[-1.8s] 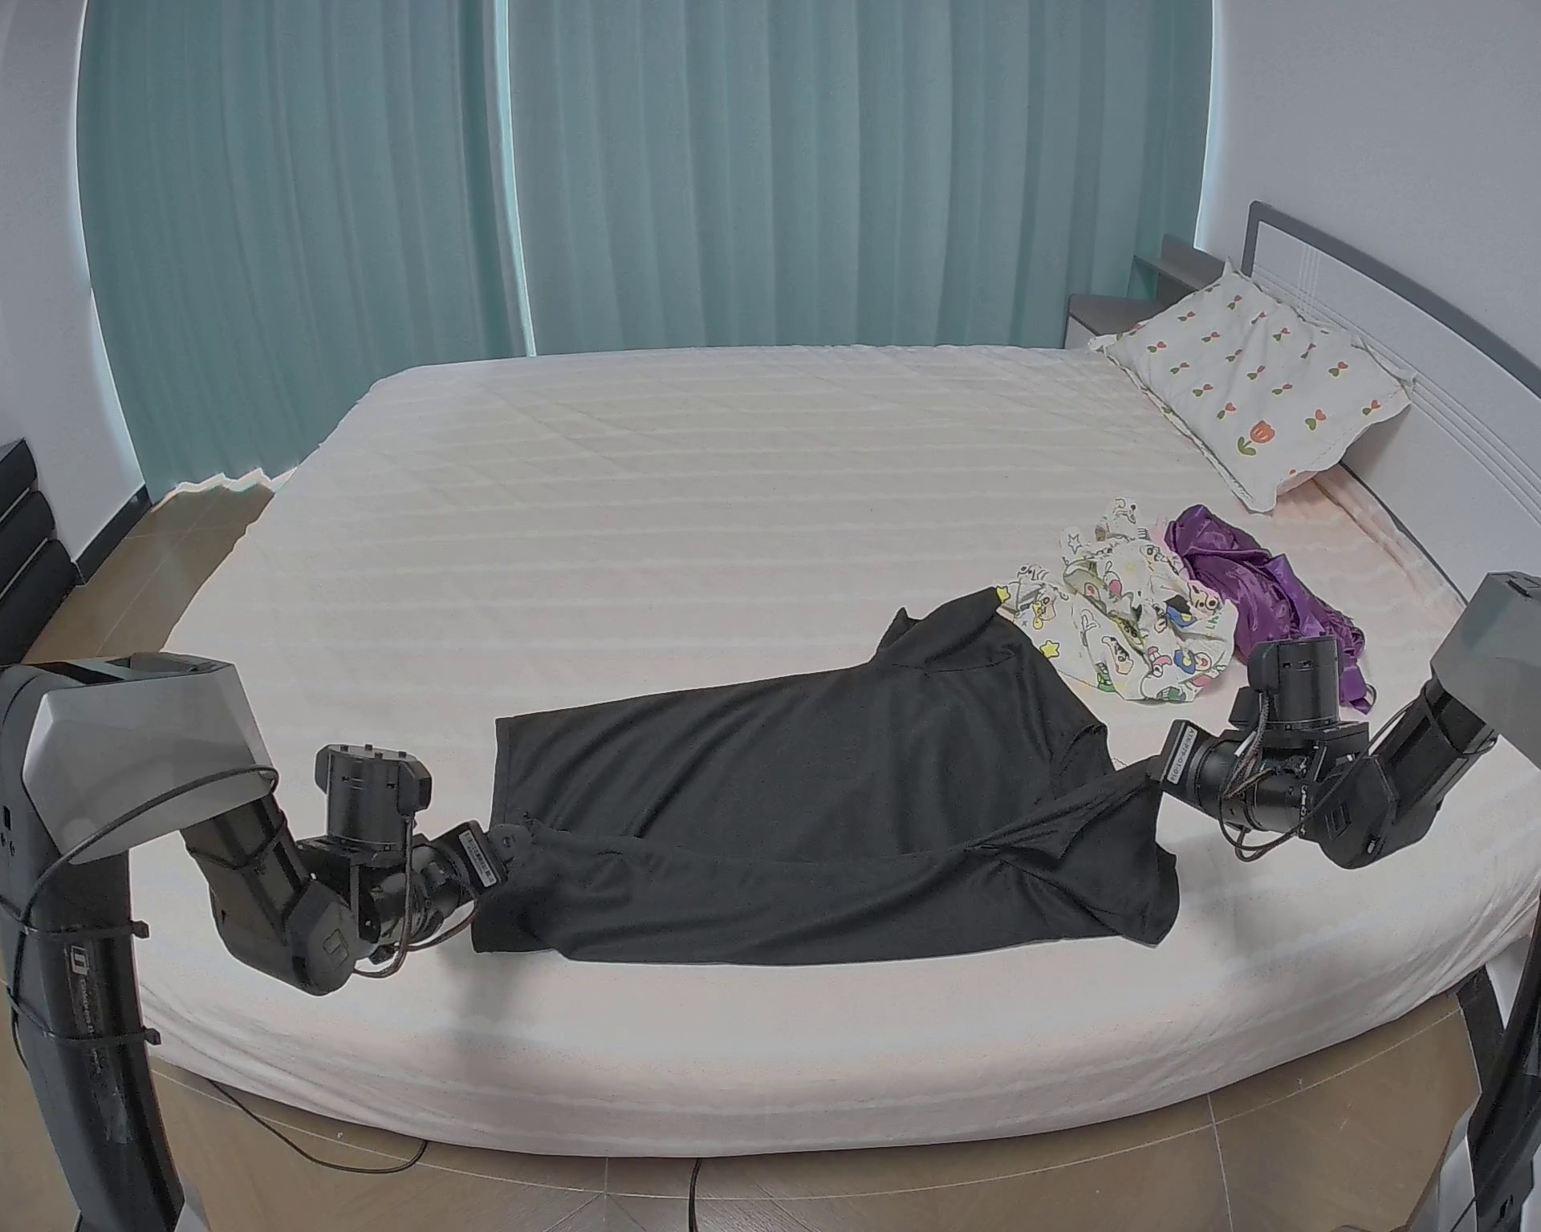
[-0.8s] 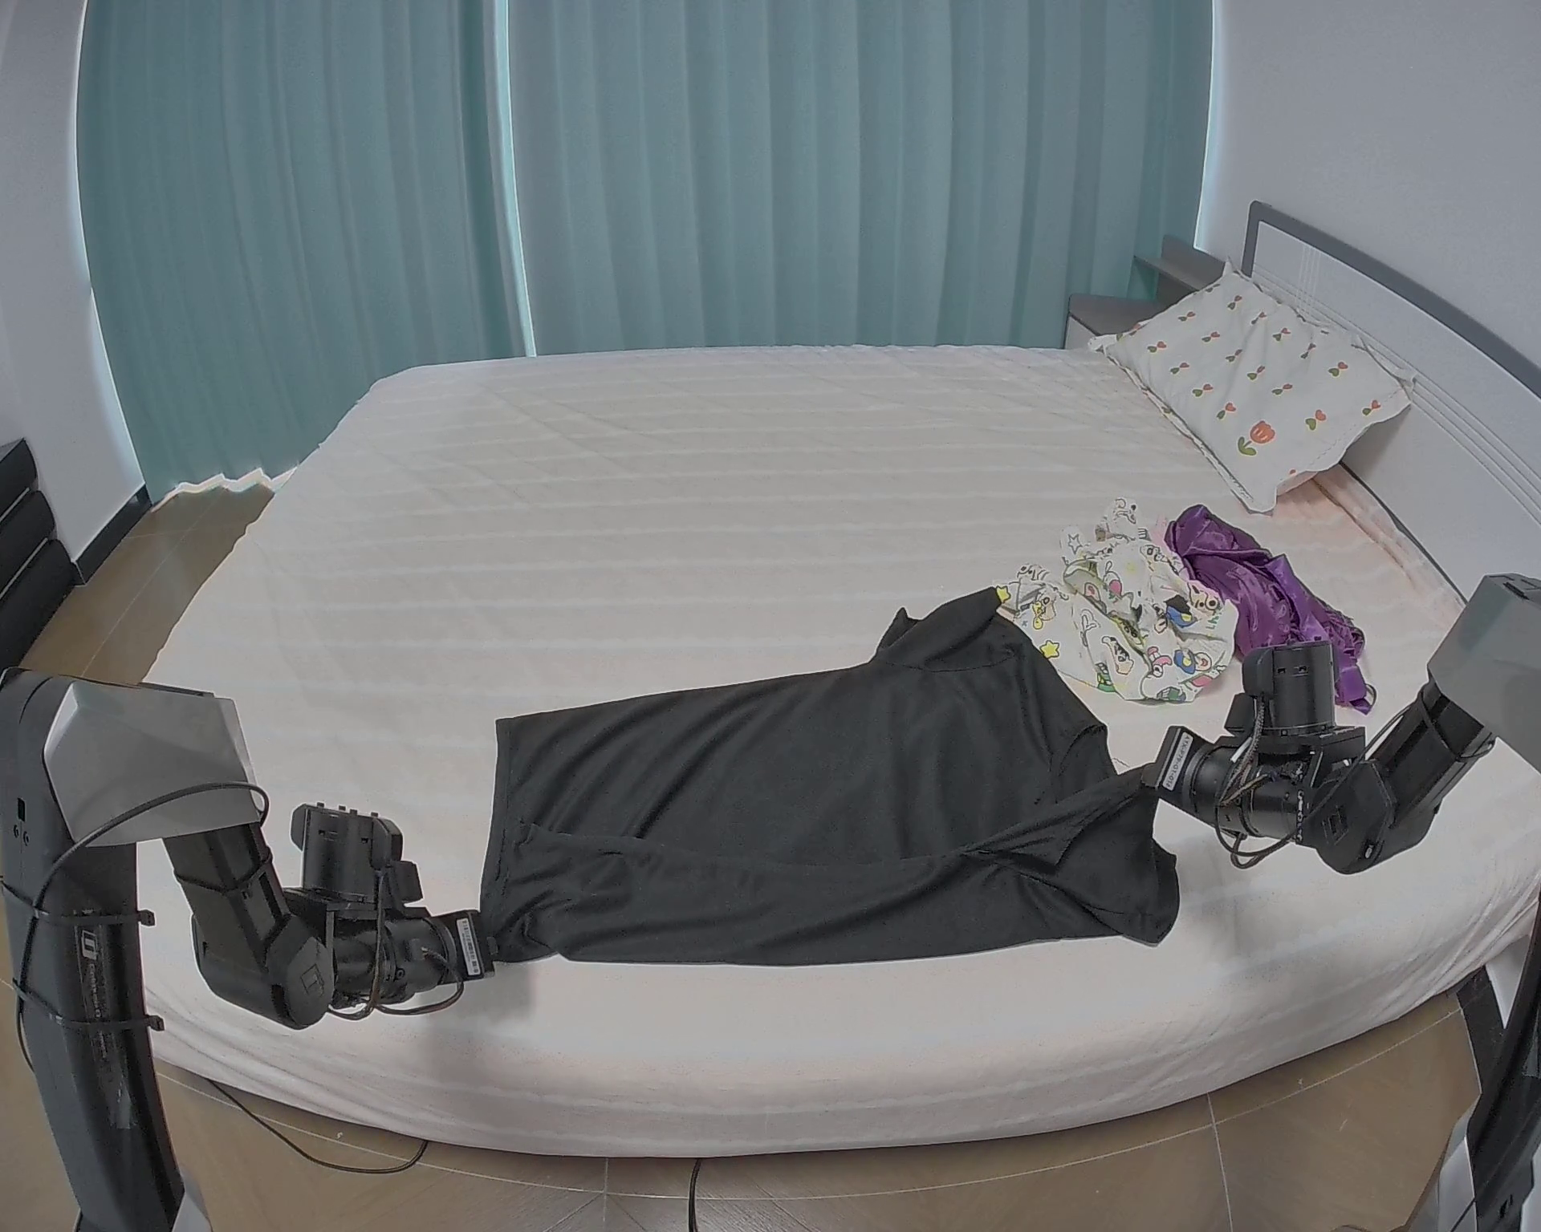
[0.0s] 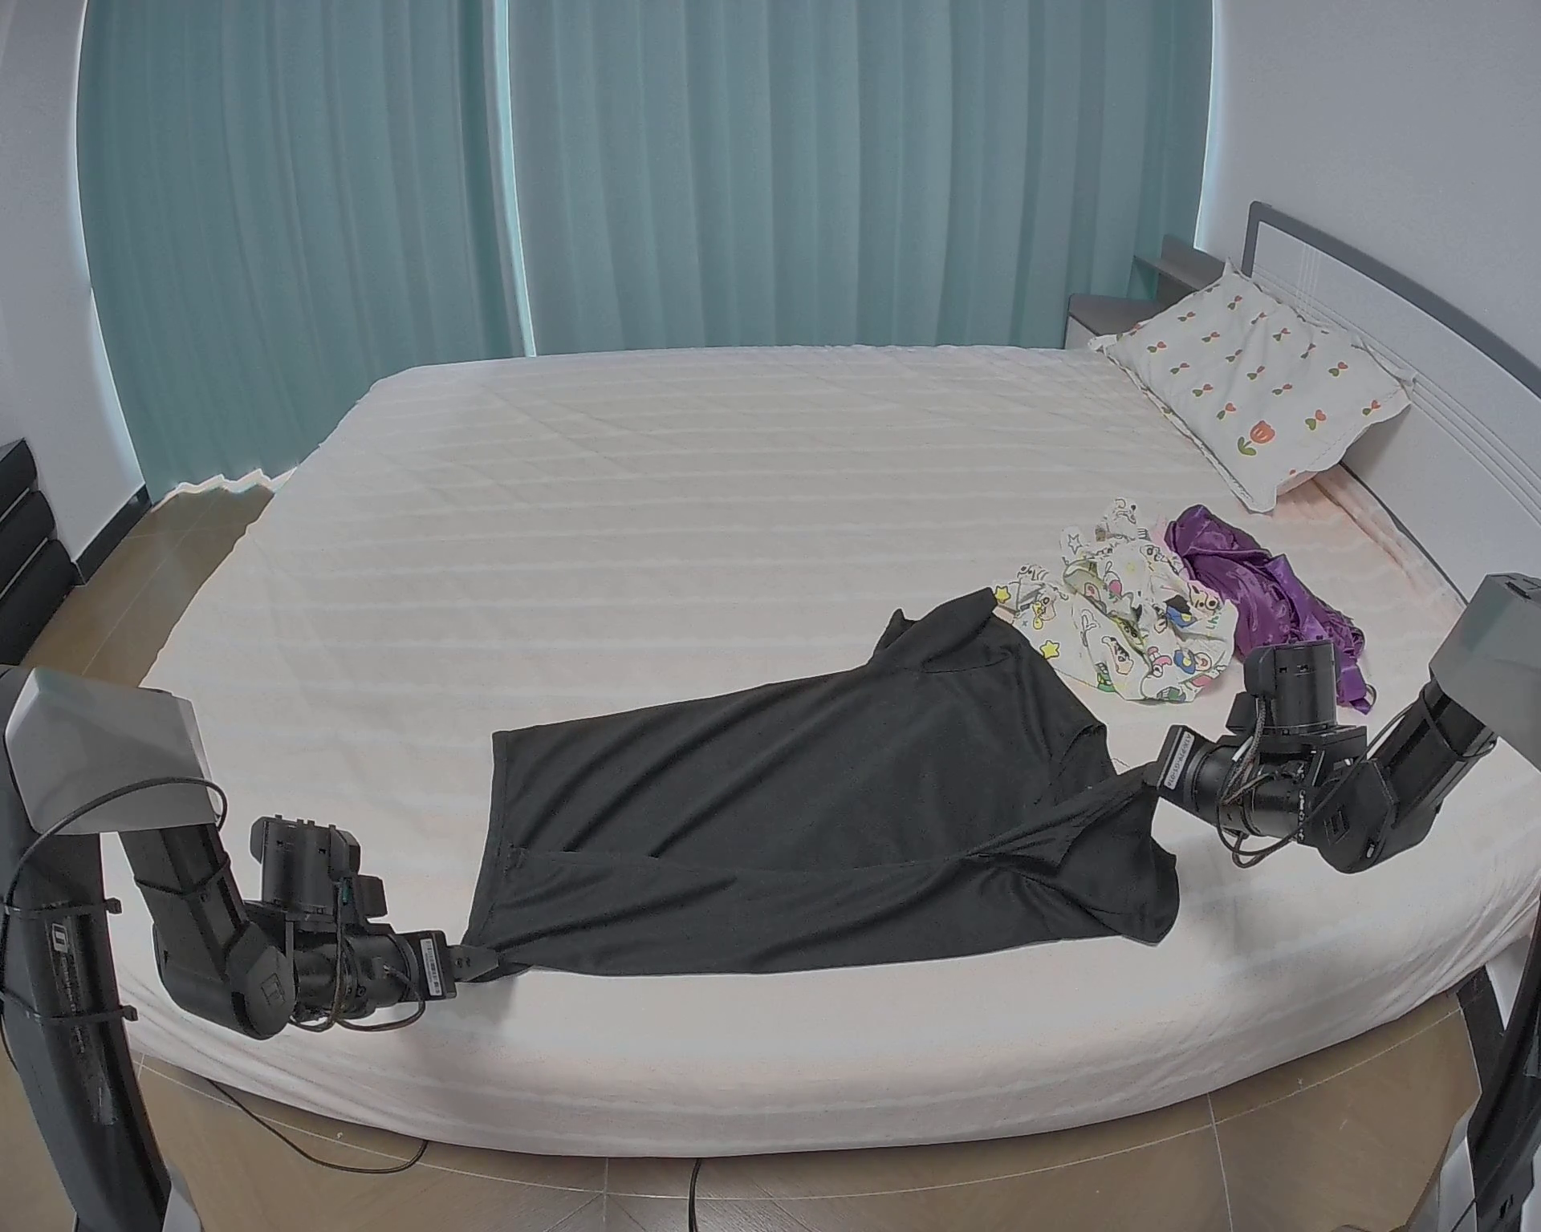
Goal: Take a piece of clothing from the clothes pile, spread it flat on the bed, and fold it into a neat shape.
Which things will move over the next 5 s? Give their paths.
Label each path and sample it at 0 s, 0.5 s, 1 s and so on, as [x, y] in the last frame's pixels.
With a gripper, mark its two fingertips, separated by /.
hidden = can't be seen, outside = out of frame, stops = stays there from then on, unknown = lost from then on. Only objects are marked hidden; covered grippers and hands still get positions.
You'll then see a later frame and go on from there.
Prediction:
black T-shirt: [850, 813] [850, 813] [850, 813] [850, 813] [848, 809] [848, 810] [848, 811] [848, 811] [848, 828] [848, 856] [848, 884]
robot's left gripper: [415, 967]/[489, 960] [435, 875]/[518, 842] [494, 875]/[577, 847] [500, 862]/[505, 860] [469, 860]/[474, 858] [469, 860]/[481, 855] [421, 886]/[503, 847] [387, 904]/[458, 843] [398, 901]/[456, 825] [413, 928]/[471, 852] [452, 943]/[518, 872]
robot's right gripper: [1149, 772]/[1153, 775] [1145, 775]/[1150, 777] [1141, 784]/[1145, 786] [1140, 782]/[1145, 784] [1139, 766]/[1143, 768] [1142, 773]/[1146, 775] [1145, 813]/[1150, 815] [1116, 874]/[1201, 903] [1129, 823]/[1192, 887] [1127, 857]/[1186, 917] [1107, 882]/[1169, 928]

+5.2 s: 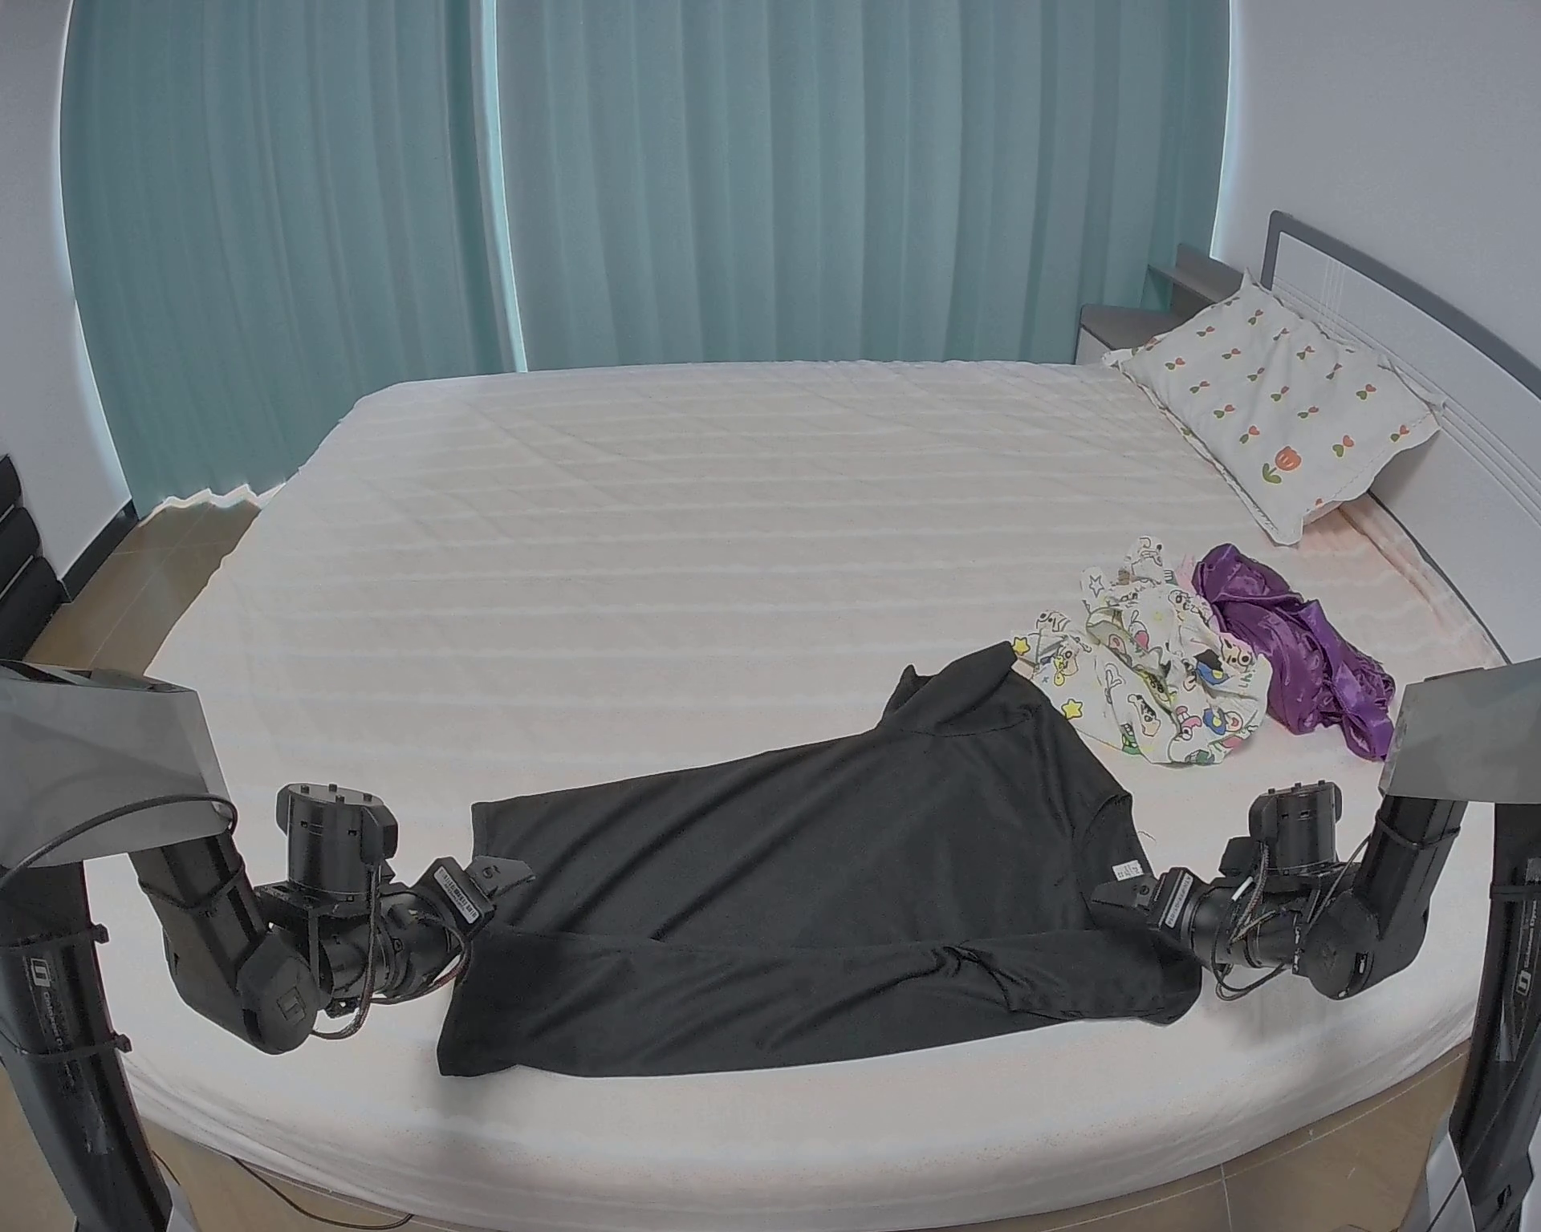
robot's left gripper: [456, 944]/[524, 873] [455, 944]/[522, 873] [448, 935]/[520, 873] [449, 953]/[523, 893] [449, 955]/[522, 897] [461, 923]/[541, 885] [472, 928]/[555, 910] [498, 929]/[503, 928] [465, 933]/[470, 932] [453, 944]/[491, 934] [426, 941]/[506, 908]
robot's right gripper: [1098, 893]/[1162, 936] [1108, 924]/[1130, 937] [1129, 890]/[1133, 892] [1154, 857]/[1157, 859] [1143, 851]/[1146, 853] [1140, 859]/[1143, 861] [1138, 862]/[1141, 864] [1138, 862]/[1141, 864] [1129, 852]/[1132, 854] [1116, 839]/[1130, 848] [1135, 813]/[1184, 861]

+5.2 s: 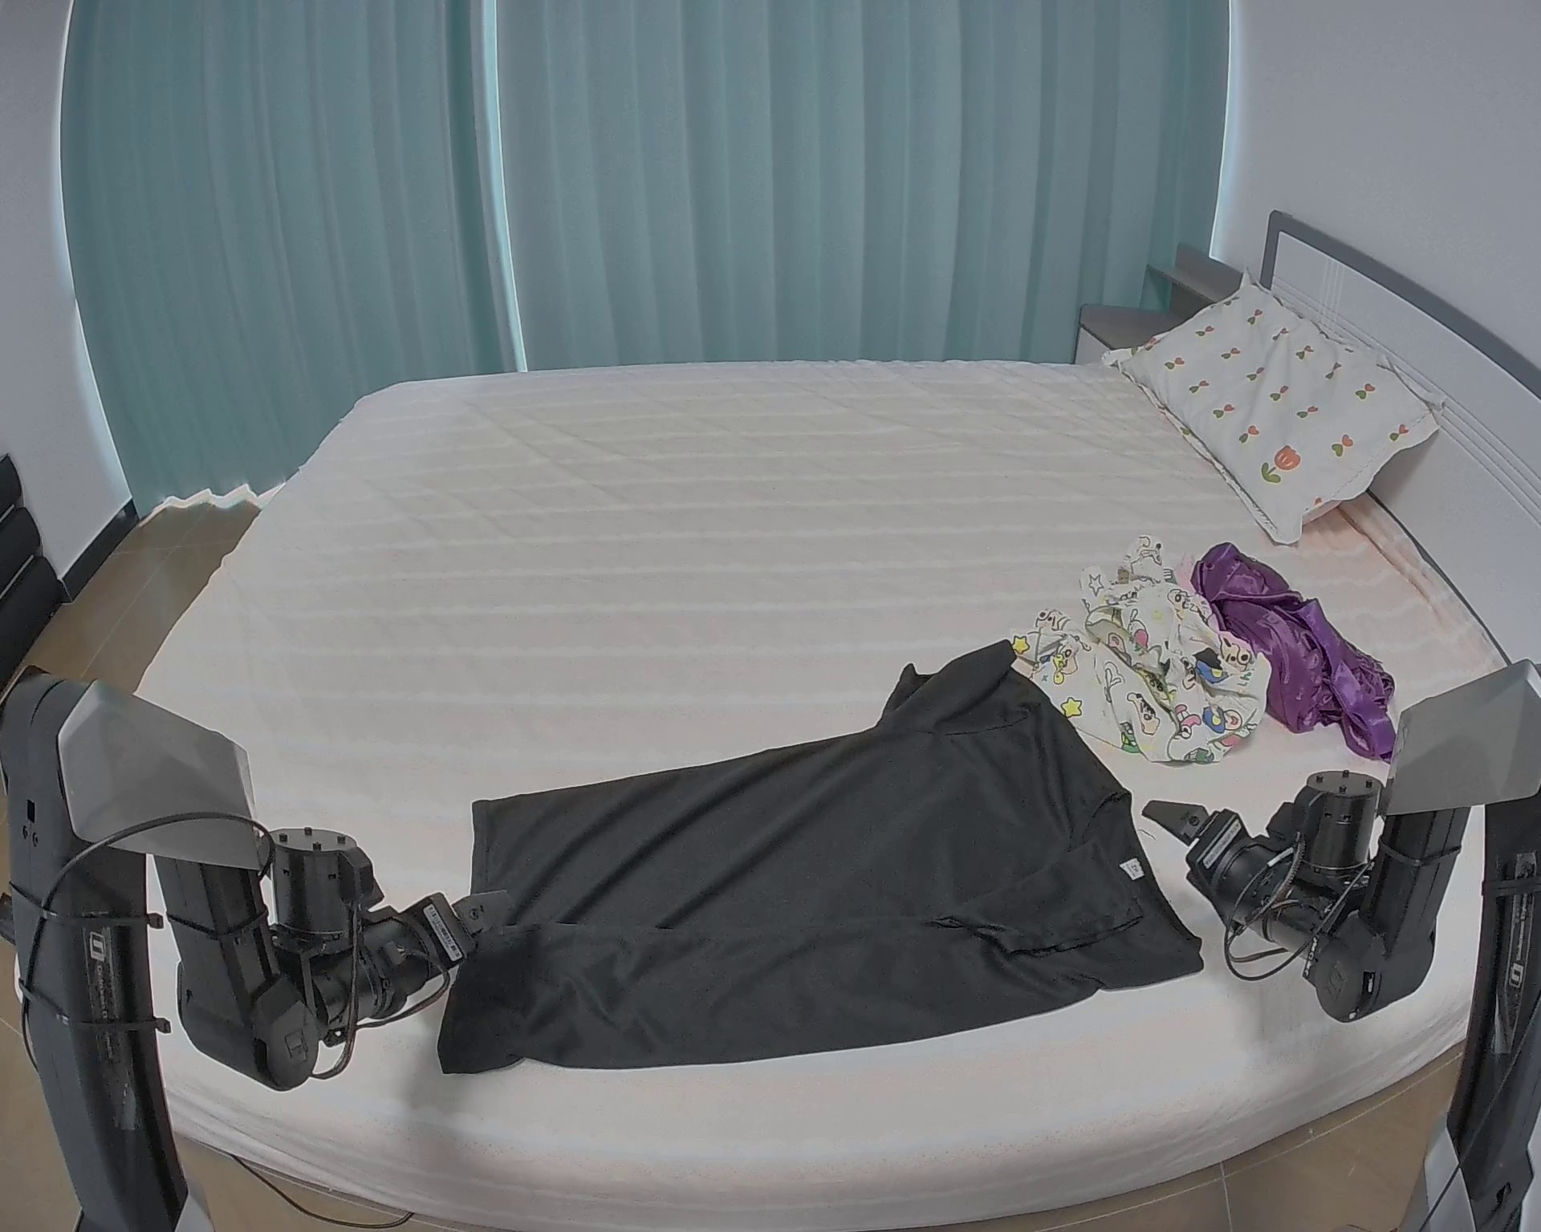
robot's left gripper: [428, 943]/[504, 899] [440, 975]/[509, 916] stops
robot's right gripper: [1148, 808]/[1190, 873] [1099, 840]/[1147, 912] [1091, 864]/[1143, 934] [1072, 880]/[1129, 946] [1078, 908]/[1101, 930] [1106, 910]/[1109, 914] [1093, 874]/[1146, 932] [1083, 866]/[1140, 924] [1112, 892]/[1115, 896] [1114, 870]/[1118, 873] [1134, 882]/[1137, 886]

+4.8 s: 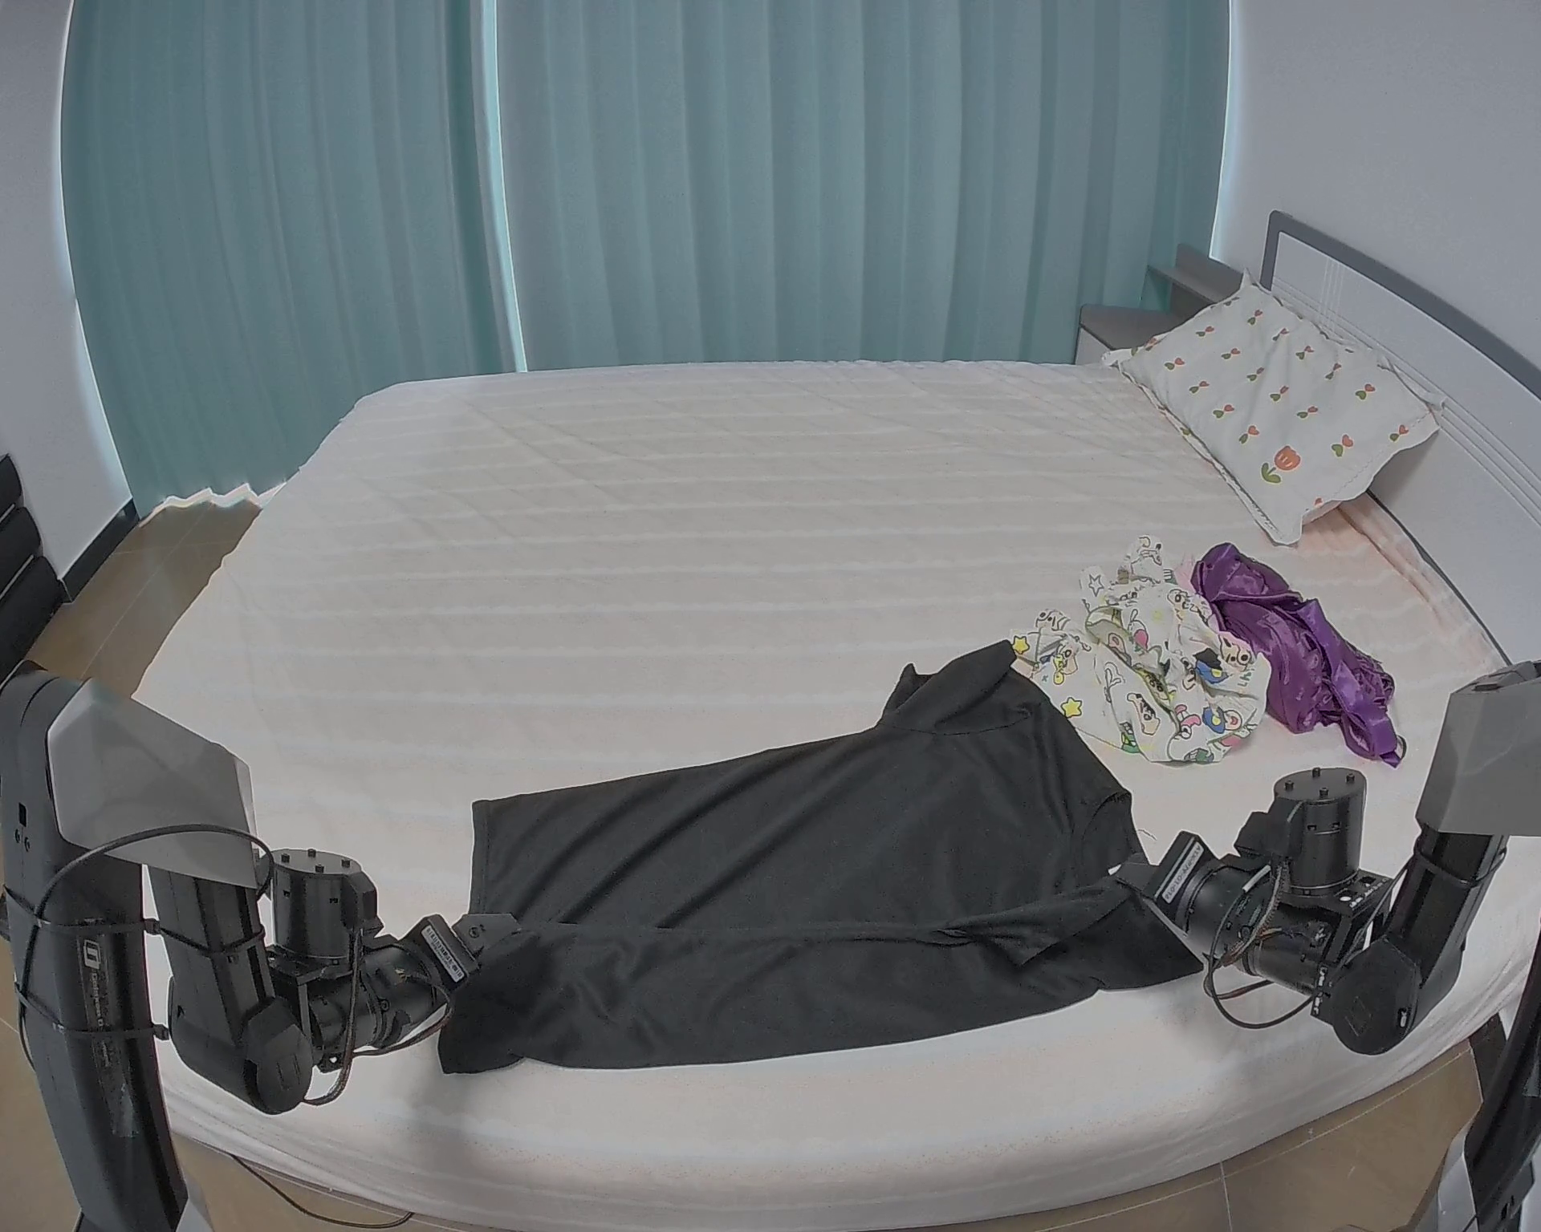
robot's left gripper: [444, 982]/[512, 924] [444, 983]/[512, 924] [444, 983]/[512, 924] [444, 983]/[512, 925] [444, 983]/[512, 925] [444, 983]/[512, 925] [438, 993]/[512, 941] [447, 1031]/[528, 1014] [453, 1060]/[458, 1060] [424, 1057]/[458, 1058] [394, 1011]/[484, 999]
robot's right gripper: [1125, 870]/[1129, 873] [1130, 924]/[1149, 935] [1109, 895]/[1178, 937] [1078, 867]/[1140, 911] [1102, 876]/[1105, 878] [1111, 863]/[1115, 866] [1109, 833]/[1166, 881] [1122, 843]/[1178, 892] [1122, 847]/[1178, 895] [1123, 844]/[1179, 892] [1148, 816]/[1201, 867]

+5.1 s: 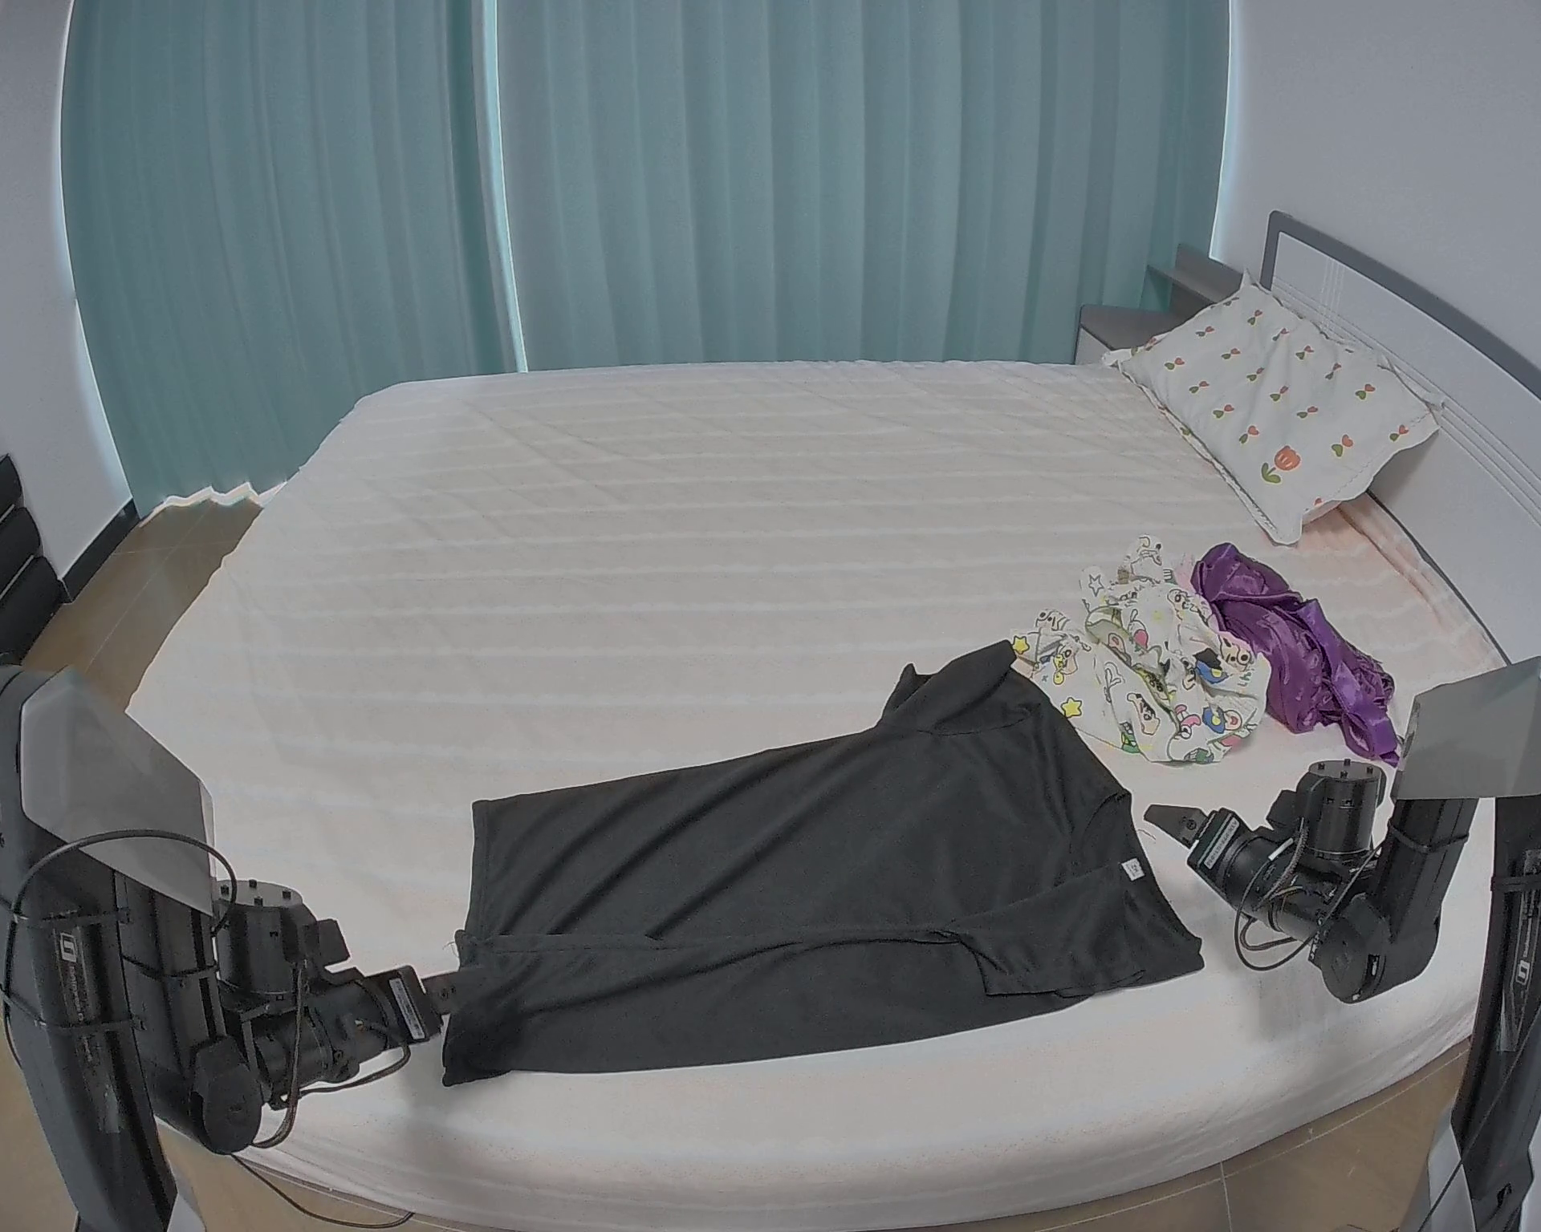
black T-shirt: [845, 888] [849, 934] [840, 957] [821, 961] [821, 962] [821, 962] [818, 961] [810, 957] stops
robot's left gripper: [392, 996]/[479, 974] [380, 942]/[457, 904] [384, 942]/[459, 902] [386, 938]/[460, 897] [397, 892]/[472, 847] [416, 872]/[489, 828] [450, 874]/[472, 862] [432, 845]/[436, 843] [421, 832]/[425, 829] stops
robot's right gripper: [1151, 811]/[1204, 863] [1151, 808]/[1204, 860] [1148, 811]/[1200, 862] [1147, 814]/[1200, 865] [1144, 819]/[1198, 870] [1126, 831]/[1182, 880] [1117, 837]/[1174, 885] [1105, 817]/[1164, 864] [1041, 747]/[1107, 782] [983, 765]/[1055, 772] [975, 757]/[1036, 763]

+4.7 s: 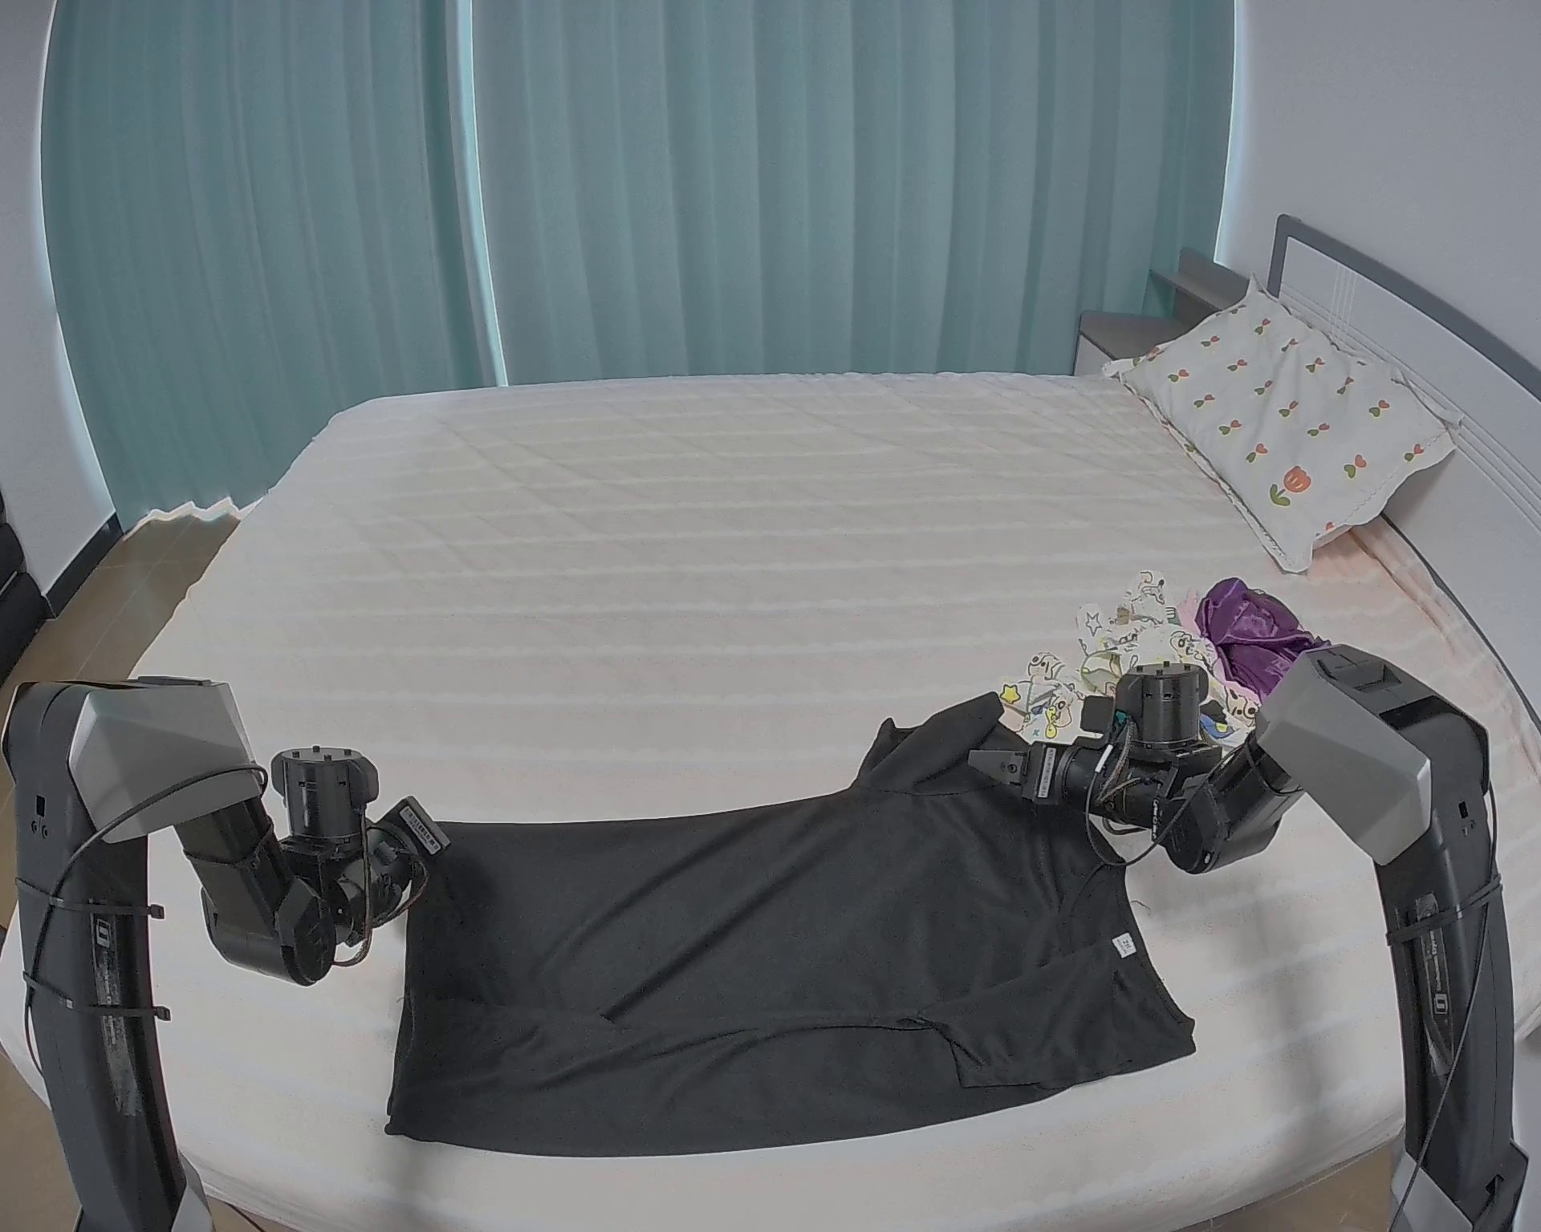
black T-shirt: [802, 953] [800, 953] [796, 951] [788, 948] [784, 950] [782, 954] [780, 958] [785, 996] stops
robot's left gripper: [417, 835]/[421, 832] [416, 835]/[420, 832] [405, 828]/[409, 824] [398, 823]/[401, 819] [389, 818]/[393, 815] [371, 795]/[375, 792] [373, 826]/[377, 823] [377, 888]/[381, 886] [387, 967]/[394, 963] [345, 998]/[422, 960] [348, 990]/[396, 919]
robot's right gripper: [976, 755]/[1047, 761] [1006, 757]/[1017, 758] [1038, 758]/[1042, 759] [1072, 742]/[1075, 743] [1078, 753]/[1082, 753] [1082, 738]/[1085, 739] [1096, 763]/[1099, 764] [1111, 845]/[1115, 845] [1113, 946]/[1117, 946] [1100, 916]/[1163, 934] [1038, 877]/[1096, 903]

